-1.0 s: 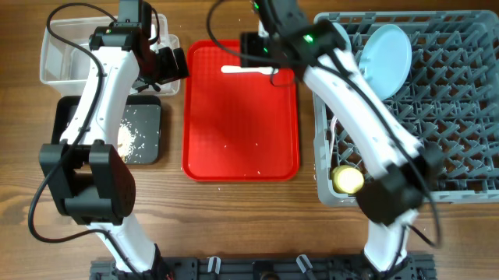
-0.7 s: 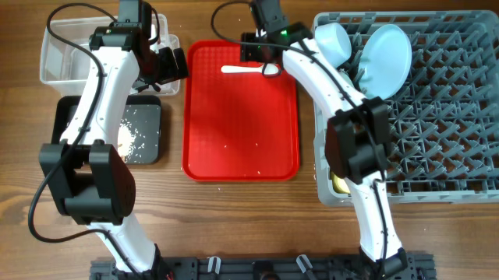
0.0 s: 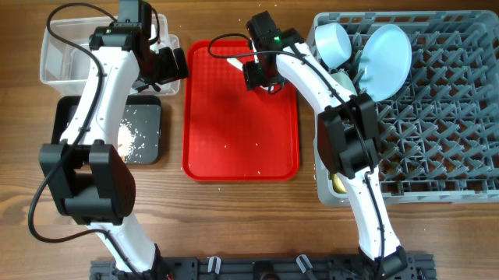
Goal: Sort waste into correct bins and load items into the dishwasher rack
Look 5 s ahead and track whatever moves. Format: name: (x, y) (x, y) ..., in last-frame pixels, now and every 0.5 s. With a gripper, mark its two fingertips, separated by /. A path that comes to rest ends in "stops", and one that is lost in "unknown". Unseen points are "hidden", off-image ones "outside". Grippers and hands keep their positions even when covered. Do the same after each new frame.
white plastic spoon: (249, 75) (252, 75) (272, 83) (327, 106) (365, 126) (367, 133) hidden (367, 133) stops
robot's left gripper: (150, 83)/(186, 73) (150, 83)/(186, 72) (150, 83)/(186, 73) (150, 83)/(186, 73) (150, 83)/(186, 72) (150, 83)/(186, 73) (150, 83)/(186, 73) (150, 83)/(186, 73) (150, 83)/(186, 73) (150, 83)/(186, 73) (98, 64)/(147, 54)
robot's right gripper: (249, 83)/(271, 78) (253, 84)/(257, 84) (264, 88)/(266, 87) (369, 95)/(372, 96) (346, 125)/(370, 145) (344, 103)/(382, 120) (319, 125)/(367, 120) (358, 121)/(402, 120) (346, 145)/(387, 140) stops

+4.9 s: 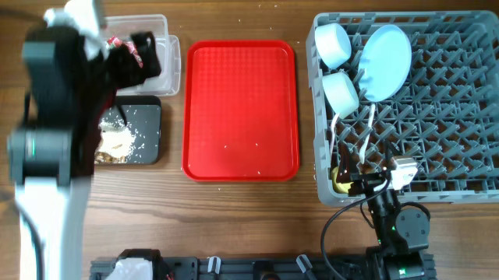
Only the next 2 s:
robot's left gripper: (104, 46)/(153, 35) (112, 138)/(155, 135) (121, 144)/(161, 143) (127, 149)/(166, 147) (127, 149)/(166, 147)

